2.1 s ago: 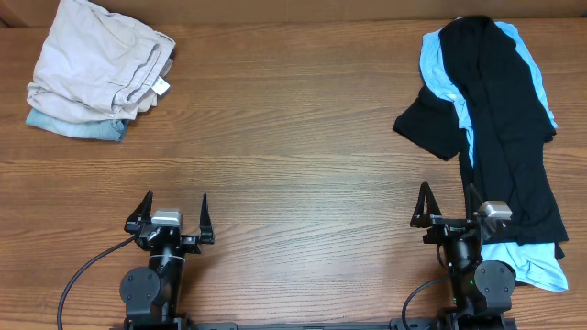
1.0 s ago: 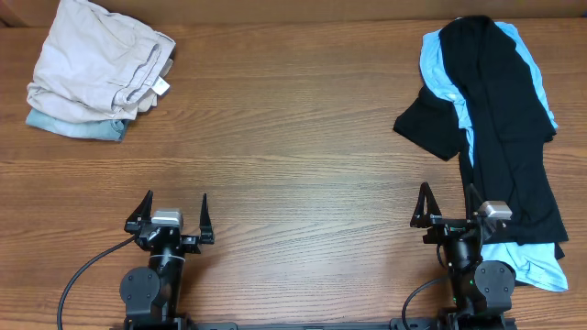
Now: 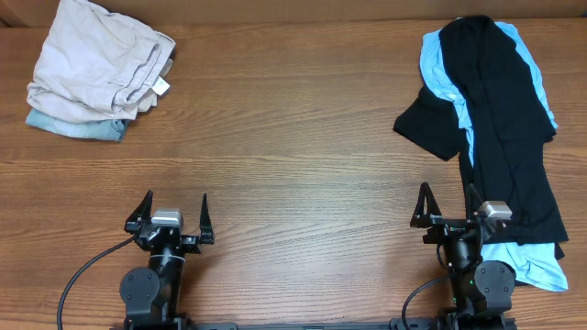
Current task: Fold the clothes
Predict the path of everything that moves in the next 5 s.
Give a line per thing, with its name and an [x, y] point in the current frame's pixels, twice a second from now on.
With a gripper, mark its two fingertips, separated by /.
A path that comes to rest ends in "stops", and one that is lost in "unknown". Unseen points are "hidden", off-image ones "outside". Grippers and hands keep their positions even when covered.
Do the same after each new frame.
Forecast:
robot's left gripper: [153, 193]/[204, 196] [153, 193]/[204, 196] [153, 193]/[204, 196] [153, 194]/[204, 196] [142, 190]/[197, 193] [133, 165]/[190, 168] [141, 143]/[194, 146] [157, 133]/[204, 134] [157, 122]/[204, 123] stops
robot's right gripper: [425, 185]/[469, 187] [425, 185]/[469, 187] [425, 185]/[469, 187] [426, 184]/[471, 185] [440, 184]/[493, 182] [450, 170]/[507, 168] [432, 110]/[487, 112] [467, 59]/[517, 67] [499, 95]/[535, 107] [495, 113]/[520, 119] [505, 116]/[505, 116]

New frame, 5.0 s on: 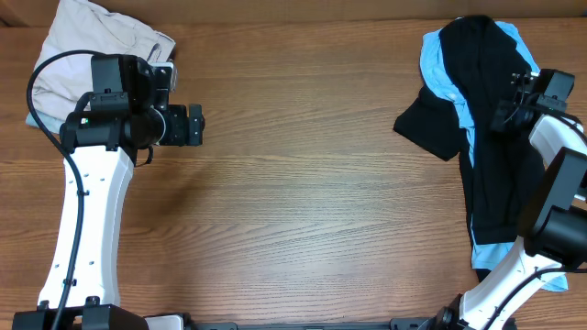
black t-shirt: [504, 133] [500, 131] [398, 146] [306, 162] [303, 175] [309, 178] [309, 178] [307, 175] [303, 169] [299, 163] [274, 138]
robot's left gripper: [159, 122]/[203, 122] [160, 115]/[197, 114] [132, 90]/[174, 88] [100, 105]/[143, 98] [135, 112]/[178, 112] [258, 128]/[288, 152] [309, 148]/[326, 172] [313, 152]/[324, 167] [321, 155]/[321, 155] [292, 107]/[292, 108] [271, 61]/[271, 61]
robot's right gripper: [505, 116]/[505, 116] [506, 100]/[506, 100] [434, 78]/[434, 78] [313, 120]/[313, 120] [352, 109]/[394, 105] [391, 96]/[432, 100] [416, 95]/[452, 102] [420, 93]/[450, 98] [421, 89]/[450, 94] [414, 91]/[440, 96] [344, 97]/[369, 94]

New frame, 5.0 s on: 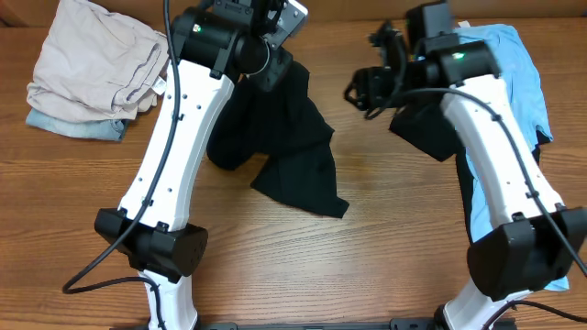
black t-shirt: [274, 138] [272, 138] [271, 138] [271, 134] [314, 127] [344, 125] [336, 124] [335, 122] [314, 114] [236, 99] [233, 100]
robot's left gripper: [271, 61]/[271, 61] [259, 55]/[260, 55] [258, 58]/[258, 58] [256, 58]/[256, 58] [224, 29]/[243, 38] [209, 24]/[244, 39] [256, 47]/[284, 80] [294, 56]/[303, 72] [267, 24]/[267, 24] outside outside
robot's right gripper: [344, 97]/[369, 94] [311, 117]/[335, 114] [275, 116]/[297, 109] [312, 86]/[312, 86] [362, 18]/[363, 18] [313, 51]/[313, 51] [302, 54]/[302, 54] [302, 54]/[302, 53] [327, 60]/[362, 50] [316, 91]/[352, 81] [303, 94]/[330, 87]

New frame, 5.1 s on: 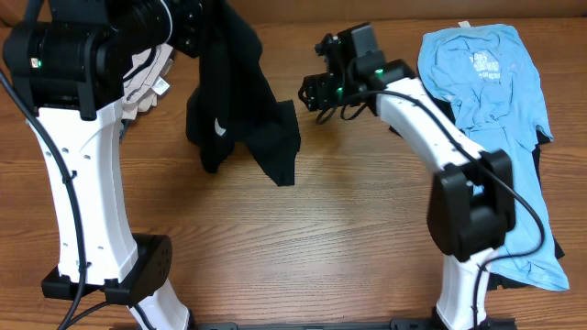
black t-shirt: [237, 101] [235, 101] [236, 101] [238, 101] [268, 83] [269, 97] [271, 124] [273, 131] [275, 138] stops
robot's left gripper: outside [202, 10]/[202, 10] [201, 13]/[201, 13] [198, 13]/[198, 13] [143, 8]/[143, 8] [123, 20]/[123, 20] [170, 63]/[170, 63] [211, 75]/[211, 75] stops
robot's right gripper: [299, 96]/[324, 91] [274, 116]/[296, 110] [280, 111]/[299, 106] [305, 104]/[305, 104] [434, 2]/[434, 2] [437, 69]/[437, 69] [402, 118]/[402, 118] [384, 146]/[401, 149] [380, 176]/[398, 180] [382, 168]/[389, 169] [383, 170]/[397, 172]

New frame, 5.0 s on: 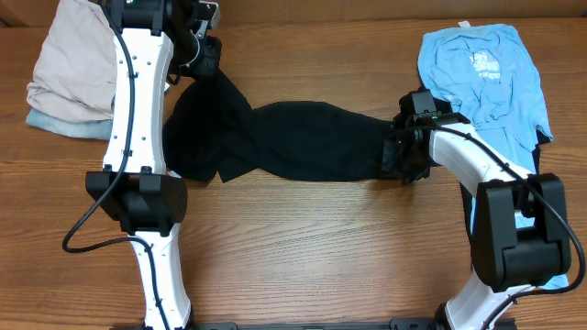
black t-shirt: [275, 138] [270, 127] [258, 105] [258, 138] [270, 184] [284, 139] [280, 141] [276, 152] stops
robot's left gripper: [211, 71]/[211, 71] [202, 52]/[202, 52] [90, 7]/[90, 8] outside [61, 32]/[61, 32] [156, 5]/[156, 5] [175, 55]/[175, 55] [174, 97]/[175, 97] [156, 114]/[192, 118] [129, 58]/[180, 53] [146, 172]/[189, 156]
robot's right gripper: [383, 170]/[397, 172] [399, 157]/[400, 157] [507, 80]/[507, 80] [564, 141]/[564, 141] [527, 88]/[527, 88] [450, 46]/[450, 46] [431, 74]/[431, 74] [425, 114]/[425, 114] [406, 129]/[433, 136] [442, 103]/[483, 112] [441, 157]/[472, 167]

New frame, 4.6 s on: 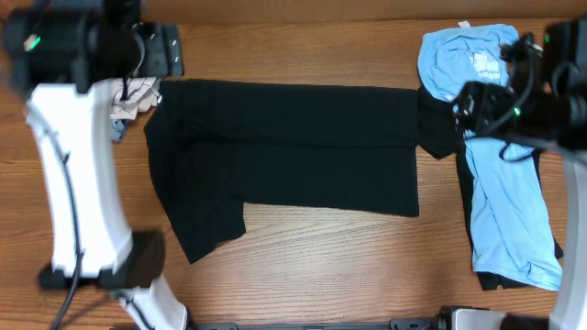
black t-shirt: [274, 153] [274, 153] [274, 153] [274, 153] [274, 152] [275, 151] [279, 147] [283, 144] [285, 149] [287, 155] [291, 148]
robot's left gripper: [121, 67]/[174, 59] [154, 195]/[193, 177] [190, 264]/[218, 247] [200, 262]/[223, 247] [205, 246]/[213, 241] [199, 237]/[199, 236] [193, 219]/[193, 219] [184, 202]/[184, 202] [183, 205]/[183, 205] [174, 214]/[174, 214] [177, 157]/[178, 157]
robot's right gripper: [451, 113]/[493, 123] [435, 168]/[465, 178] [421, 187]/[448, 197] [420, 184]/[447, 194] [420, 180]/[447, 190] [421, 194]/[438, 200] [407, 205]/[422, 211] [402, 213]/[413, 218] [411, 222]/[412, 222] [421, 219]/[421, 219] [420, 158]/[420, 158]

